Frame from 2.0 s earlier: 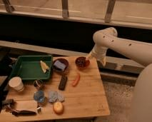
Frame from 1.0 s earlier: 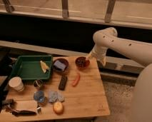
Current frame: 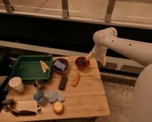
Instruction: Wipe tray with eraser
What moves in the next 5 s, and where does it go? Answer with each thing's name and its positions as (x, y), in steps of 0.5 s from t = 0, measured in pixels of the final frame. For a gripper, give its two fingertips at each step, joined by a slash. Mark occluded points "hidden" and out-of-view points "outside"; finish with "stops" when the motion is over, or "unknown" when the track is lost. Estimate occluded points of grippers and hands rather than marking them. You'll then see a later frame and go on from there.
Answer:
robot's right gripper: (89, 60)/(105, 65) (88, 60)/(105, 64) (74, 63)/(91, 65) (65, 66)/(81, 68) (65, 66)/(81, 68) (59, 71)/(74, 71) (56, 74)/(71, 74) (57, 74)/(72, 75) (59, 75)/(74, 76) (59, 77)/(73, 78) (61, 78)/(69, 79)

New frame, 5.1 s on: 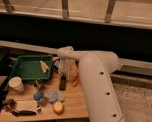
black eraser: (63, 83) (63, 77) (62, 69) (59, 63) (55, 62) (48, 59) (40, 57) (38, 57) (34, 60) (31, 63) (31, 65)
robot's right gripper: (62, 79)/(68, 79) (65, 74)/(66, 74) (65, 63)/(66, 63) (60, 58)/(61, 58) (60, 58)/(61, 58) (52, 54)/(53, 54) (39, 52)/(40, 52) (39, 52)/(40, 52) (34, 55)/(35, 54) (31, 59)/(32, 59) (30, 60)/(31, 60)

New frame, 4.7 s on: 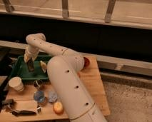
black eraser: (30, 65) (31, 65) (32, 68) (36, 69) (34, 68) (32, 69) (36, 70) (37, 68) (35, 69) (36, 69) (36, 67)
robot's right gripper: (30, 60)/(31, 60) (30, 60)/(31, 60) (33, 63)/(34, 63) (36, 63)/(37, 63) (35, 62)/(35, 62) (31, 63)/(32, 63) (38, 65)/(39, 65) (37, 63)/(38, 62) (32, 64)/(33, 64) (37, 65)/(38, 64) (35, 62)/(36, 62)

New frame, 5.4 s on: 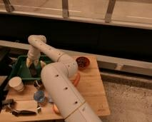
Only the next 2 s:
black eraser: (33, 70) (36, 68) (38, 66) (38, 68) (38, 69)
robot's right gripper: (33, 65)/(33, 65) (39, 65)/(40, 65) (37, 62)/(38, 62) (33, 65)/(34, 64) (37, 65)/(38, 65)

